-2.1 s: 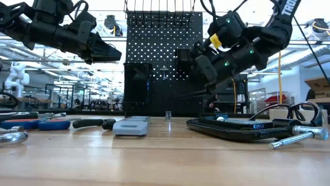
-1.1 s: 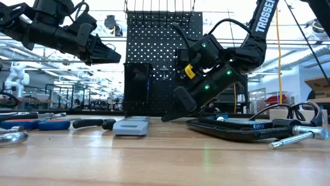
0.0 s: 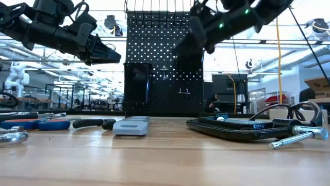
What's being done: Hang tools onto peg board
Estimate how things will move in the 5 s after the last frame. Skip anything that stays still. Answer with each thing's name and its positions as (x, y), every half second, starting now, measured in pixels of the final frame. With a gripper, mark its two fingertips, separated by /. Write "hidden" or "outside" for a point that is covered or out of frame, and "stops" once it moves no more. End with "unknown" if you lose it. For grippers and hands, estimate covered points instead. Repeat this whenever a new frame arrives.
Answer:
robot's left gripper: (120, 60)/(121, 57) (120, 60)/(121, 56) (120, 60)/(121, 57) (120, 60)/(121, 57) (120, 61)/(120, 58) (122, 53)/(122, 49) (120, 50)/(119, 46) (83, 84)/(87, 77) (65, 90)/(71, 84) (38, 91)/(44, 87) (23, 96)/(29, 94)
robot's right gripper: (173, 53)/(174, 53) (188, 37)/(189, 38) (190, 39)/(191, 39) (184, 48)/(186, 47) (181, 50)/(186, 50) (191, 42)/(196, 43) (196, 34)/(198, 36) (178, 53)/(180, 53) (173, 65)/(174, 65) stops

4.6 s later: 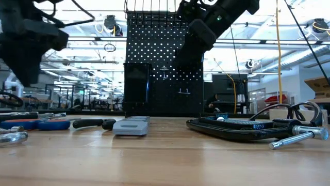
black-handled ratchet: (27, 117) (27, 117) (27, 117) (27, 117) (27, 117) (25, 114) (40, 85) (69, 53) (95, 25) (103, 29) (105, 24)
robot's left gripper: (28, 87)/(34, 84) (24, 98)/(30, 97) (6, 99)/(13, 101) outside/(4, 116) outside (15, 118)/(15, 118) (55, 87)/(56, 86) (88, 47)/(89, 46) (105, 17)/(105, 16) (109, 22)/(109, 21) (107, 18)/(107, 18)
robot's right gripper: (173, 65)/(174, 65) (173, 65)/(175, 65) (173, 65)/(175, 65) (174, 66)/(175, 66) (174, 66)/(175, 66) (175, 67)/(176, 66) (180, 71)/(180, 70) (184, 46)/(183, 47) (200, 15)/(200, 20) (200, 15)/(199, 21) (197, 20)/(196, 26)

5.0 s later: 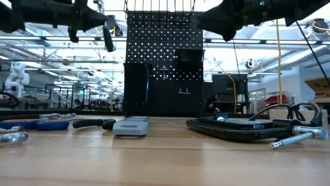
black-handled ratchet: (105, 24) (115, 37) (125, 50) (131, 61) (131, 64) (131, 67) (131, 68) (132, 70) (132, 72) stops
robot's left gripper: (107, 18)/(107, 18) (108, 27)/(109, 26) (122, 35)/(122, 35) (126, 46)/(127, 45) (129, 45)/(129, 44) (133, 49)/(133, 49) (132, 52)/(135, 49) (132, 56)/(137, 52) (129, 57)/(137, 52) (121, 38)/(128, 31) (115, 33)/(117, 20)
robot's right gripper: (197, 20)/(196, 26) (192, 25)/(192, 31) (193, 26)/(192, 32) (193, 29)/(193, 34) (193, 29)/(193, 34) (193, 29)/(193, 34) (193, 29)/(193, 34) (193, 28)/(193, 34) (193, 28)/(193, 34) (193, 28)/(193, 34) (194, 32)/(193, 37)

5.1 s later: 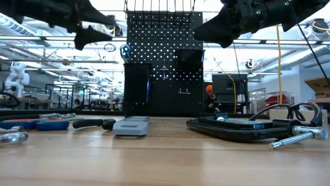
robot's left gripper: (112, 37)/(113, 23) (91, 70)/(90, 57) (84, 75)/(78, 69) (86, 74)/(80, 68) (65, 89)/(65, 83) (46, 106)/(52, 97) (27, 112)/(21, 103) (3, 83)/outside outside outside outside
robot's right gripper: (194, 32)/(193, 37) (194, 31)/(193, 37) (199, 4)/(195, 16) (190, 25)/(187, 34) (155, 53)/(156, 62) (149, 56)/(151, 65) (156, 65)/(157, 72) stops

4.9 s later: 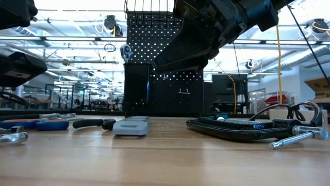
silver combination wrench: (7, 138) (22, 141) (25, 162) (25, 162) (25, 162) (25, 162) (25, 162) (67, 151) (70, 151) (71, 151) (86, 148)
robot's left gripper: outside (44, 62)/(43, 62) (0, 56)/outside (13, 100)/outside (33, 103)/outside (18, 157)/outside (44, 158)/outside (86, 147)/(51, 159) (87, 147)/(52, 159) (71, 157)/(28, 171) (72, 158)/(45, 166)
robot's right gripper: (156, 64)/(156, 71) (156, 62)/(156, 69) (156, 63)/(157, 70) (156, 62)/(157, 70) (156, 61)/(157, 69) (156, 61)/(157, 69) (156, 61)/(156, 69) (158, 62)/(159, 71) (166, 70)/(165, 78) (171, 62)/(167, 72) (185, 53)/(175, 65)

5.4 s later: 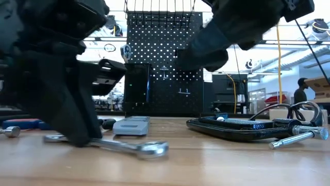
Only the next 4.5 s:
silver combination wrench: (107, 145) (130, 139) (138, 137) (134, 137) (128, 139) (129, 139) (131, 138) (130, 137) (138, 130) (137, 130)
robot's left gripper: (90, 149)/(88, 150) (124, 137)/(124, 137) (124, 137)/(124, 137) (121, 138)/(121, 138) (115, 139)/(114, 139) (129, 83)/(129, 83) (115, 98)/(106, 95) (112, 101)/(98, 97) (114, 98)/(99, 94) (99, 97)/(79, 99)
robot's right gripper: (188, 53)/(177, 67) (188, 116)/(181, 120) (179, 107)/(176, 111) (170, 151)/(170, 143) (189, 169)/(188, 162) (189, 152)/(188, 151) (178, 140)/(178, 140) (179, 115)/(179, 115) (197, 136)/(197, 136) (195, 137)/(195, 137)

